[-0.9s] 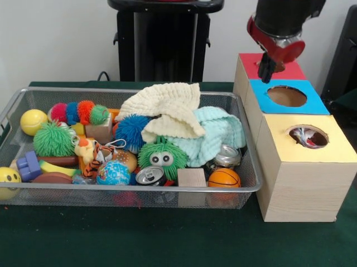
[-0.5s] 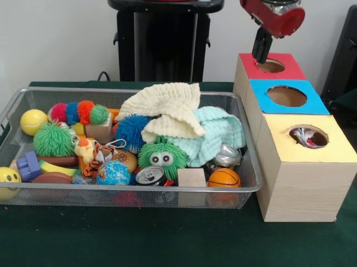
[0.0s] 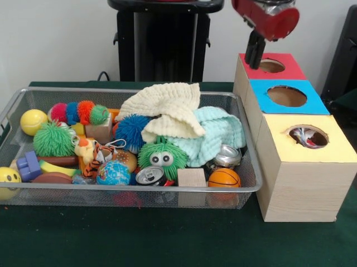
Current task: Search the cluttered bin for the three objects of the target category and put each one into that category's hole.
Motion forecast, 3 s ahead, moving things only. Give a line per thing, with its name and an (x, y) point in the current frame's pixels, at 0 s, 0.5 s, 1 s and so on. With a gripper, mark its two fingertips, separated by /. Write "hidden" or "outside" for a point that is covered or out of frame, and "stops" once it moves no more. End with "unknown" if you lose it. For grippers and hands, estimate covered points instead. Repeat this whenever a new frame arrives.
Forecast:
gripper: (244, 67)/(244, 67) (200, 109)/(200, 109) (180, 132)/(180, 132) (182, 130)/(182, 130) (191, 137)/(191, 137) (187, 167)/(187, 167) (186, 167)/(186, 167)

